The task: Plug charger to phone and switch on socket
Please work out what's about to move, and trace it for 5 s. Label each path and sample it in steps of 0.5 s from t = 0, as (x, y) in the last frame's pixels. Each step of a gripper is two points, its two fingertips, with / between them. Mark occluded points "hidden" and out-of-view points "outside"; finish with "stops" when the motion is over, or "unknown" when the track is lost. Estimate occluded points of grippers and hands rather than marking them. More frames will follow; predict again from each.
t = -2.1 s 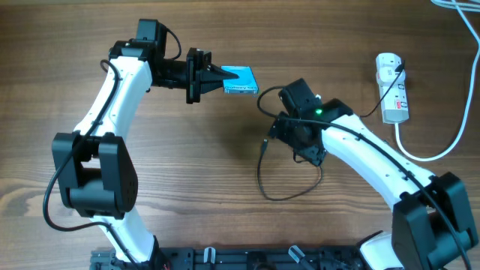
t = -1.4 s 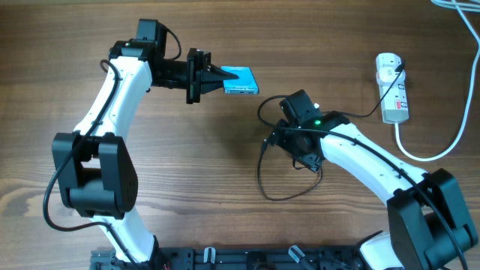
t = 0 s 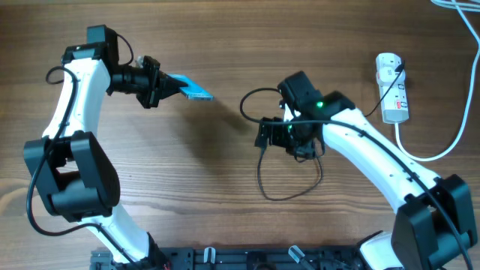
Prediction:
blue-screen smartphone: (190, 87) (184, 93) (179, 99) (179, 100) (179, 100) (179, 100) (179, 100) (184, 93) (199, 83) (231, 82) (243, 87)
black charging cable: (317, 149) (317, 149) (317, 149) (317, 149) (317, 149) (317, 149) (317, 149) (315, 149) (312, 149) (307, 148) (306, 146)
robot's left gripper: (186, 88)/(186, 87) (172, 96)/(172, 96) (172, 98)/(172, 98) (172, 98)/(172, 98) (172, 99)/(172, 99) (172, 99)/(172, 99) (172, 99)/(172, 99) (172, 99)/(172, 99) (199, 84)/(200, 84) (233, 84)/(233, 83) (243, 90)/(243, 90)
robot's right gripper: (257, 144)/(289, 152) (259, 151)/(279, 154) (258, 158)/(270, 159) (261, 156)/(266, 157) (261, 155)/(266, 156) (262, 154)/(265, 155) (260, 154)/(266, 155) (263, 154)/(264, 154) (246, 154)/(246, 154) (246, 155)/(247, 155) (244, 147)/(245, 147)

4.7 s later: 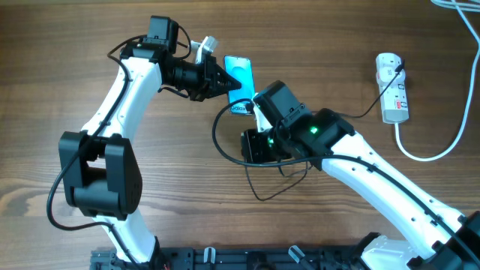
robot's right gripper: (244, 151)/(244, 151) (245, 146)/(245, 146) (244, 145)/(245, 145) (246, 141)/(247, 141) stops

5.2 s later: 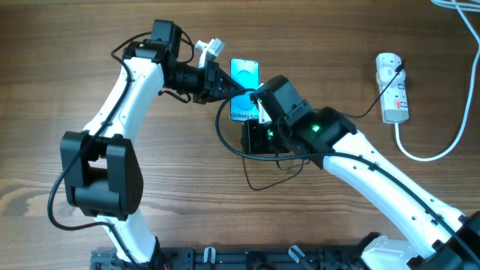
blue-screen smartphone: (245, 89) (244, 89) (241, 91) (239, 93) (236, 95) (233, 97) (237, 102) (240, 111) (243, 115) (245, 119) (246, 121)
robot's left gripper: (244, 92)/(244, 92) (243, 92)/(243, 92) (241, 93)/(241, 93) (240, 93)/(240, 93) (240, 95)/(240, 94) (232, 100)/(233, 100) (233, 101)/(233, 101) (245, 113)/(246, 113) (238, 117)/(238, 117) (244, 121)/(244, 121) (247, 119)/(248, 118)
robot's right gripper: (244, 139)/(244, 139) (244, 138)/(244, 138) (242, 137)/(242, 137) (241, 136)/(241, 136) (235, 128)/(243, 128) (231, 140)/(265, 140) (269, 136)/(308, 142) (296, 130)/(333, 139) (294, 131)/(332, 141) (287, 136)/(322, 145) (286, 134)/(321, 144)

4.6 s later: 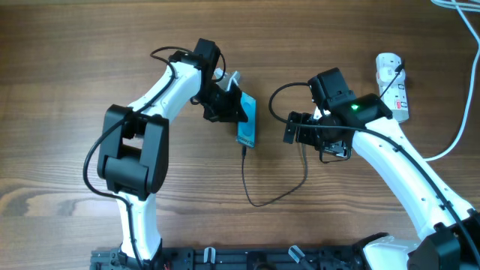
blue-screen smartphone: (246, 119) (246, 122) (247, 125) (244, 127) stops
robot's left gripper: (246, 120)/(246, 120) (246, 120)/(248, 120) (246, 126)/(247, 125) (241, 129)/(247, 128) (232, 132)/(246, 130) (218, 129)/(247, 124) (154, 88)/(193, 76) stops
robot's right gripper: (286, 136)/(322, 145) (286, 134)/(321, 144) (284, 134)/(320, 144) (284, 134)/(319, 144) (285, 136)/(320, 146) (285, 137)/(320, 147) (283, 131)/(317, 145) (284, 130)/(317, 145) (319, 115)/(350, 136) (356, 104)/(383, 132) (362, 97)/(389, 125)

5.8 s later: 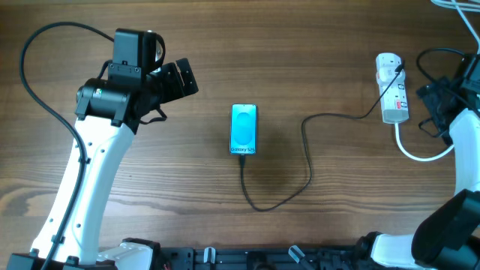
robot's right gripper: (432, 93)/(453, 127) (410, 89)/(433, 115) (407, 85)/(430, 110) (406, 84)/(430, 108) (402, 85)/(426, 109) (395, 93)/(416, 119) (398, 99)/(423, 131) (340, 124)/(375, 143) (341, 130)/(376, 149) (332, 131)/(367, 150) (329, 123)/(362, 125)

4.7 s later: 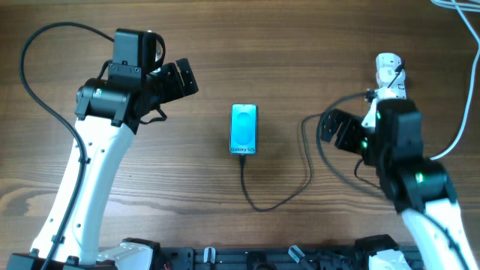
robot's left gripper: (152, 88)/(191, 76) (152, 88)/(191, 76) (152, 88)/(191, 76) (152, 88)/(191, 76) (152, 88)/(191, 76) (152, 88)/(191, 76) (152, 88)/(191, 76) (152, 88)/(191, 76) (152, 88)/(191, 76) (149, 99)/(189, 87) (147, 128)/(186, 116)
robot's right gripper: (323, 116)/(358, 126) (333, 128)/(370, 123) (344, 136)/(386, 130) (352, 132)/(393, 130) (343, 139)/(386, 135) stops

